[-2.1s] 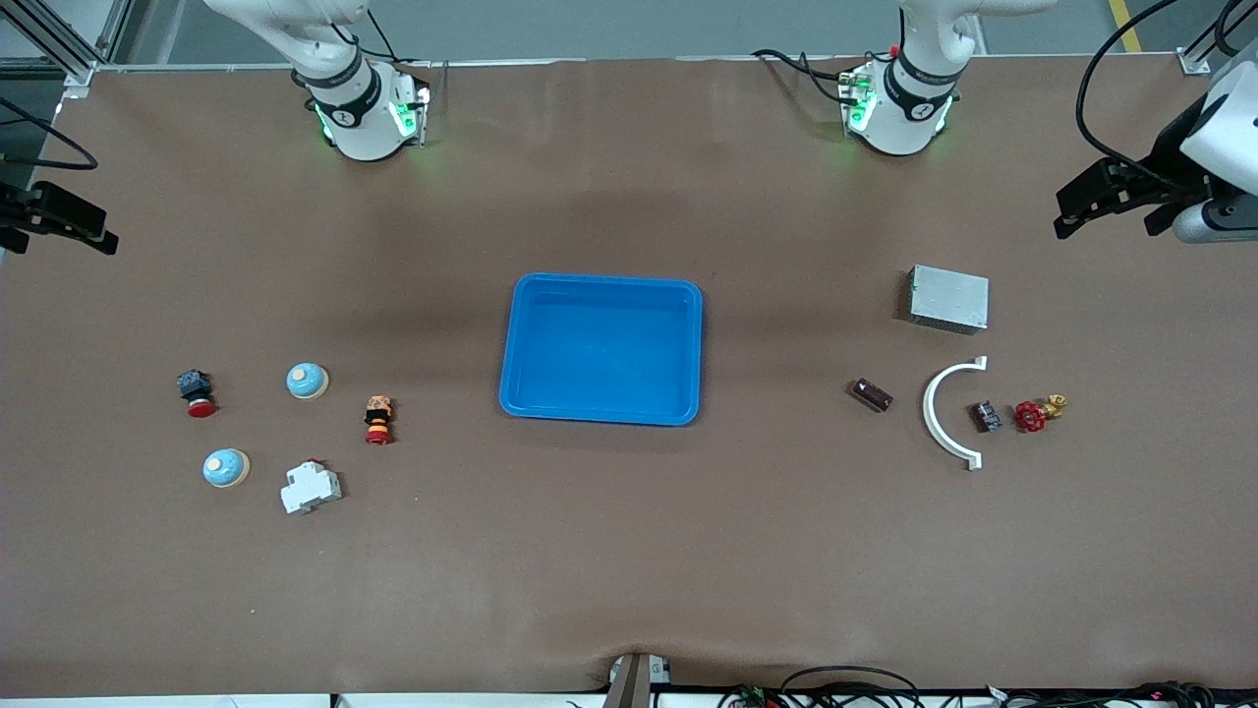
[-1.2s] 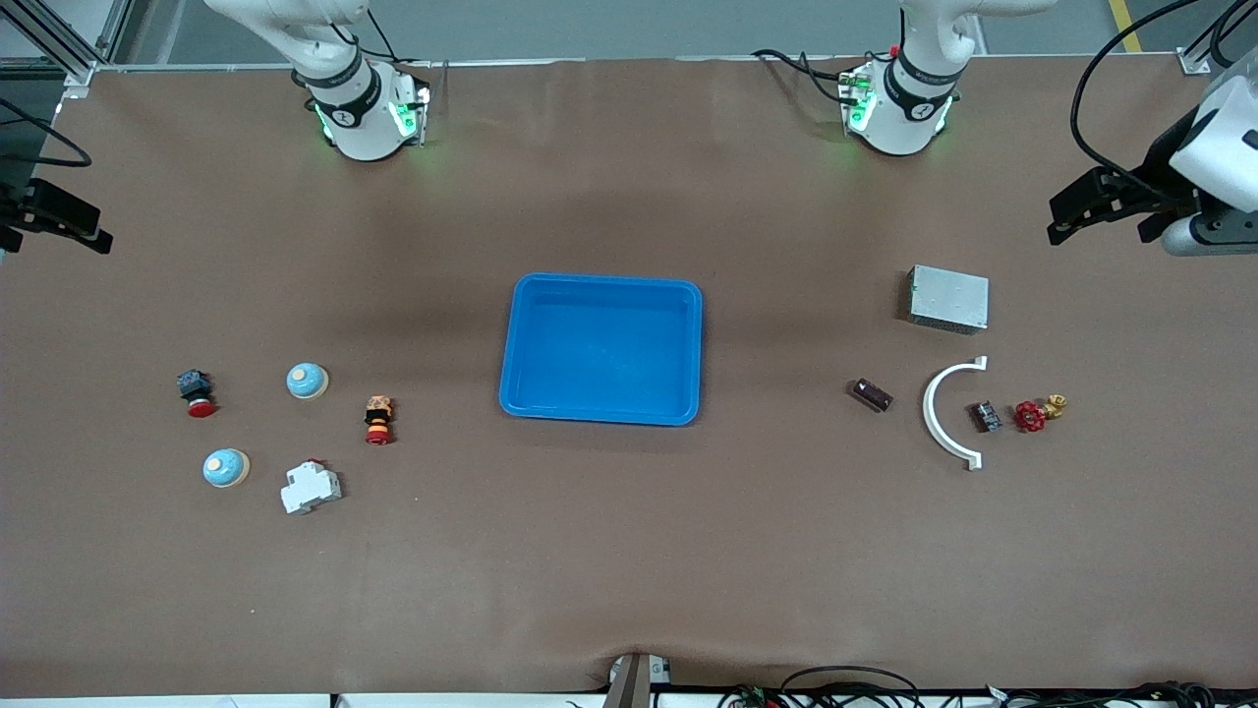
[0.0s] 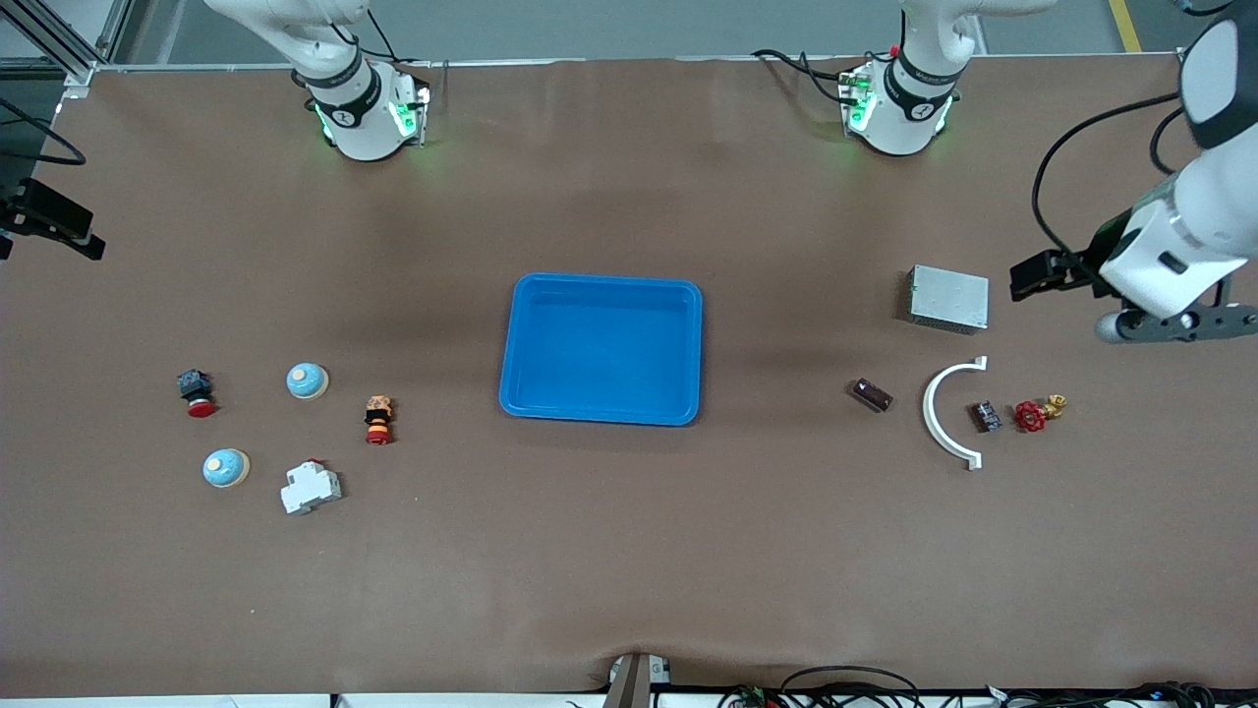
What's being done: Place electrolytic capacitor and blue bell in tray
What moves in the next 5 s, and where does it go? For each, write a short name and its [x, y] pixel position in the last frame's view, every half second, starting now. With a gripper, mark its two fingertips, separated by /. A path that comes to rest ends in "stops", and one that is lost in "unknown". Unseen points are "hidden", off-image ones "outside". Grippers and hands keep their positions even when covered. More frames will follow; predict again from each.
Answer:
dark electrolytic capacitor: [871, 395] [871, 395] [871, 395] [871, 395] [871, 395] [866, 394] [813, 388] [706, 363] [668, 338] stops
robot's left gripper: [1018, 292]/[1093, 289] [973, 327]/[1038, 317] [917, 365]/[967, 343] [875, 402]/[910, 370] [871, 407]/[890, 383] [866, 407]/[876, 394] [818, 406]/[827, 392] [700, 379]/[709, 364] [670, 351]/[678, 337] [661, 343]/[676, 321] [695, 375]/[719, 329]
robot's right gripper: [14, 253]/[100, 253] [24, 256]/[109, 255] [118, 297]/[195, 289] [165, 309]/[235, 302] [221, 364]/[282, 357] [234, 378]/[290, 369] [248, 383]/[300, 374] [263, 380]/[313, 372] [273, 378]/[322, 369] [277, 378]/[325, 370] [282, 383]/[330, 375]

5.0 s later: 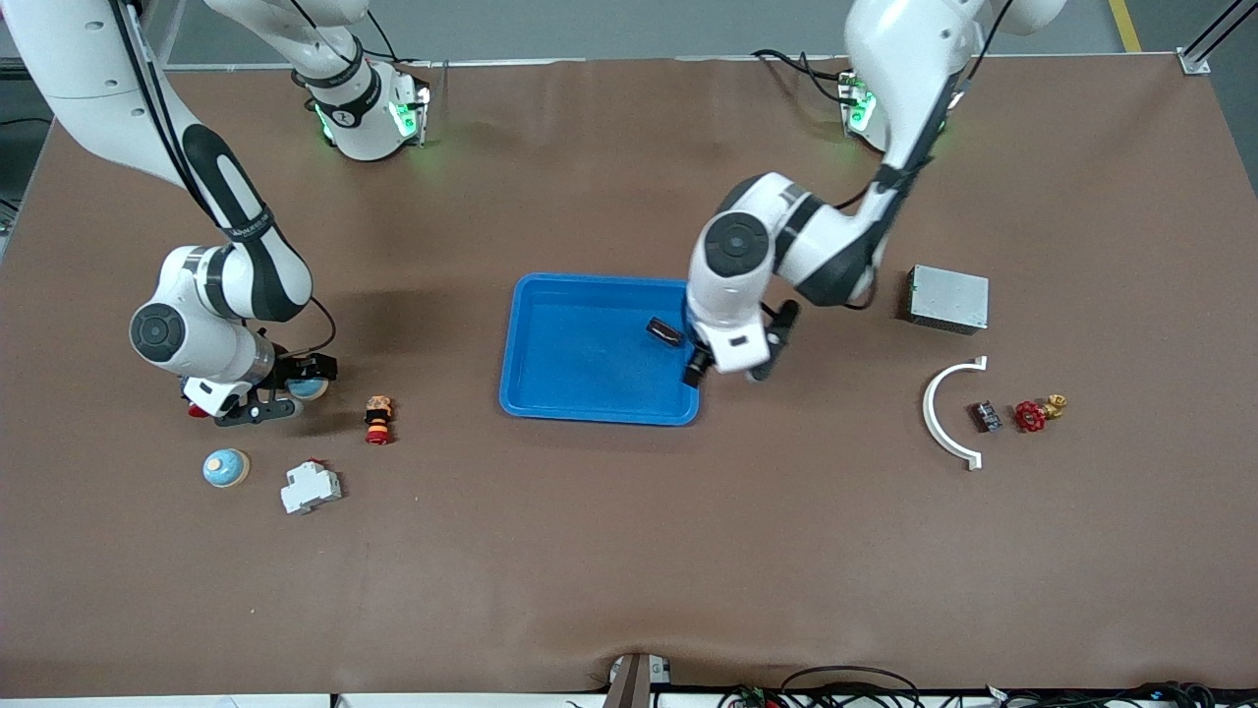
short black electrolytic capacitor: [985, 417] [985, 417] hidden [985, 417] [985, 417] [985, 417] [965, 416] [937, 415] [859, 412] [763, 409] [716, 409]
blue bell: [307, 380] [305, 381] [318, 364] [399, 332] [505, 323] [538, 335] [548, 329] [555, 325] [560, 319] stops
robot's left gripper: [692, 373]/[716, 328] [827, 416]/[854, 367] [928, 423]/[965, 380] [973, 411]/[1009, 377] [981, 422]/[1005, 400] [979, 422]/[993, 410] [993, 429]/[1007, 417] [935, 419]/[947, 405] [858, 418]/[869, 402] [756, 411]/[766, 396] [708, 413]/[718, 398]
robot's right gripper: [282, 383]/[330, 375] [289, 384]/[323, 378] [296, 366]/[331, 360] [384, 323]/[422, 327] [494, 312]/[530, 323] [522, 323]/[556, 334] [531, 321]/[564, 330] [539, 316]/[572, 324] [542, 310]/[575, 317] [545, 304]/[580, 311] [535, 293]/[584, 303]

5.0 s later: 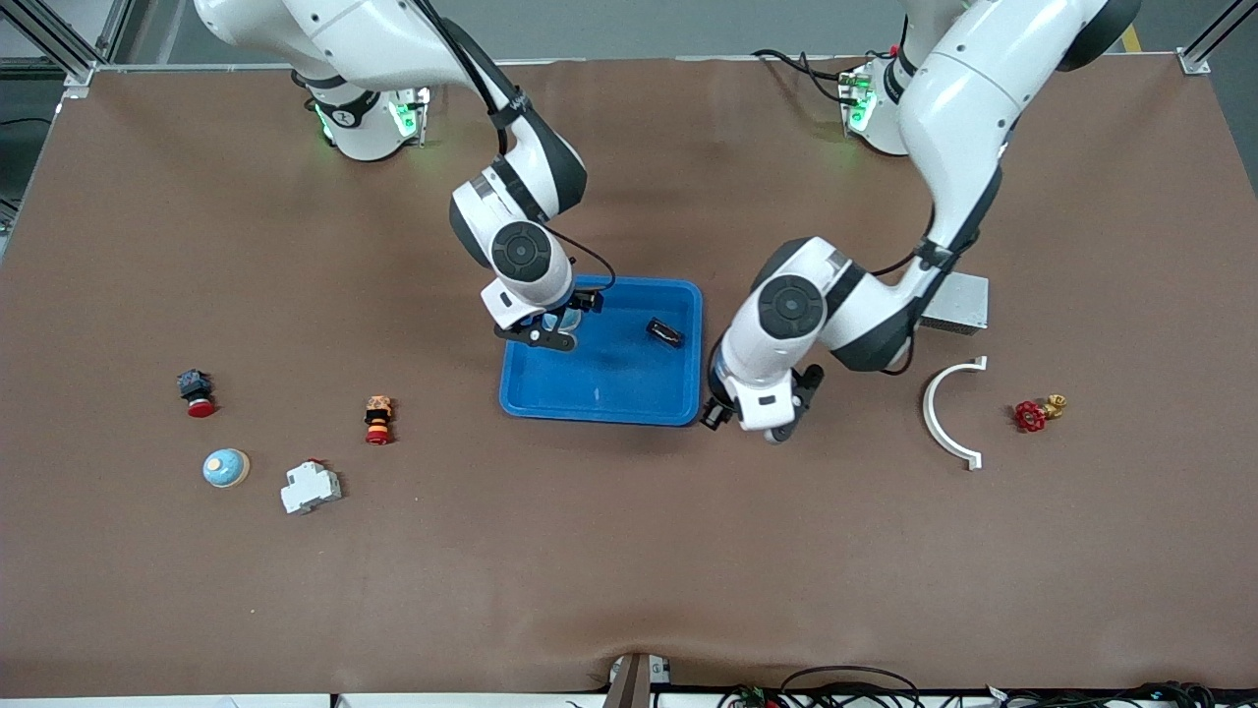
short black electrolytic capacitor: [717, 409] [664, 389] stops
robot's left gripper: [710, 414]/[719, 399] [659, 393]/[668, 378] [648, 393]/[665, 366] [690, 427]/[720, 383] [822, 448]/[862, 404] [947, 462]/[999, 423] [1044, 441]/[1105, 408] [1114, 320]/[1196, 294] [1117, 272]/[1207, 253] [1125, 258]/[1216, 241] [1122, 256]/[1212, 239]
robot's right gripper: [535, 294]/[585, 304] [435, 300]/[497, 304] [304, 354]/[370, 331] [205, 399]/[269, 369] [148, 452]/[206, 415] [173, 475]/[224, 438] [186, 485]/[235, 448] [193, 486]/[240, 450] [199, 488]/[245, 453] [210, 484]/[244, 458] [217, 482]/[249, 457]

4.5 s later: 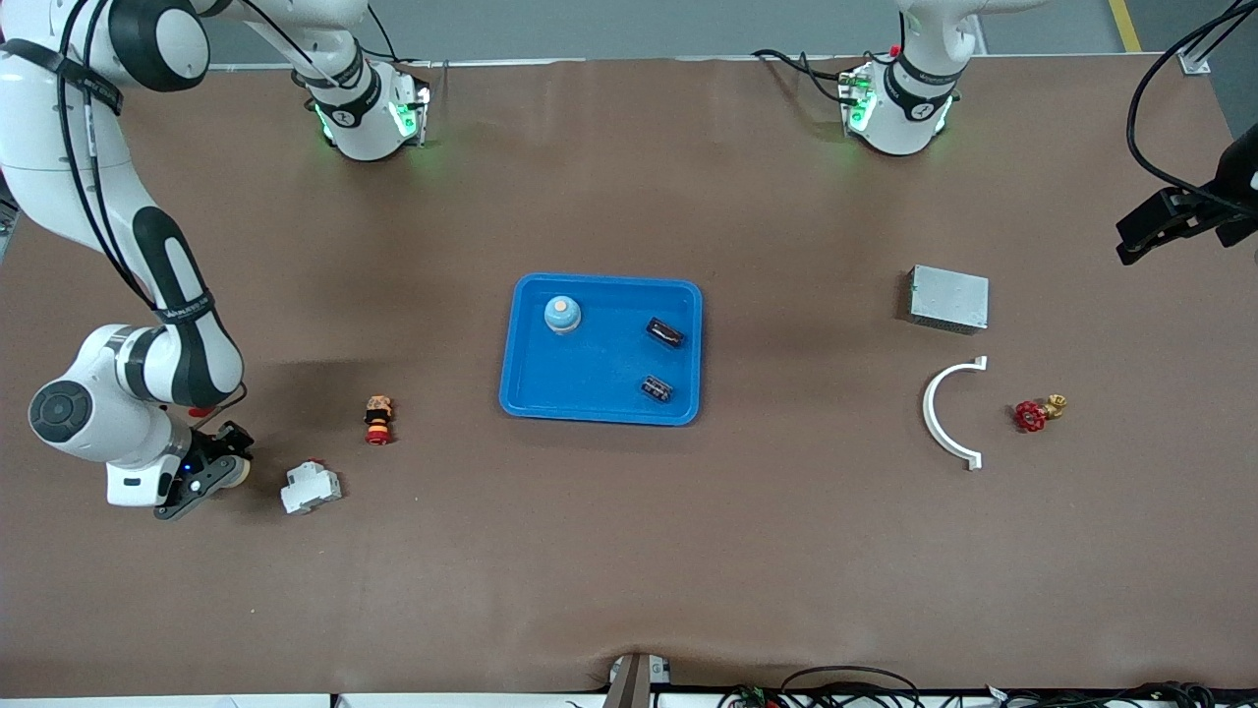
blue bell: [226, 466] [247, 457] [268, 448] [359, 427] [460, 404] [511, 392] [536, 384] [539, 380] stops
robot's left gripper: [1125, 258]/[1216, 241] [1122, 256]/[1213, 239] [1108, 255]/[1196, 240] [1102, 254]/[1190, 239] [1102, 253]/[1189, 239] [1092, 253]/[1179, 240] [1086, 253]/[1173, 241] [1085, 254]/[1172, 241] [1087, 253]/[1174, 241] [1084, 247]/[1169, 236] [1091, 240]/[1177, 228]
robot's right gripper: [210, 484]/[245, 457] [216, 483]/[248, 458] [250, 460]/[282, 438] [337, 426]/[375, 414] [440, 399]/[480, 395] [511, 387]/[549, 387] [517, 377]/[554, 378] [524, 370]/[560, 369] [526, 372]/[561, 372] [516, 369]/[567, 369] [489, 343]/[546, 342]

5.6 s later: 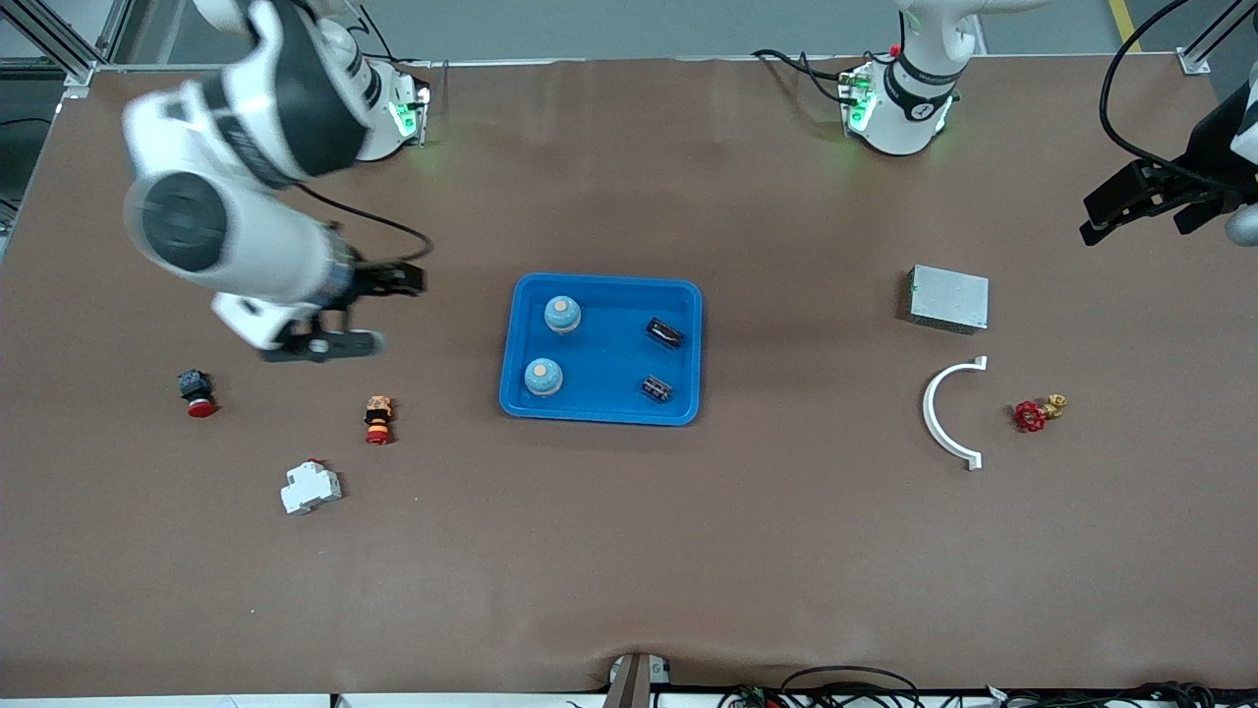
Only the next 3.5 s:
robot's right gripper: [349, 293]/[416, 288] [168, 293]/[236, 283] [88, 295]/[160, 293] [112, 293]/[185, 293] [91, 270]/[168, 271] [73, 278]/[151, 279] stops

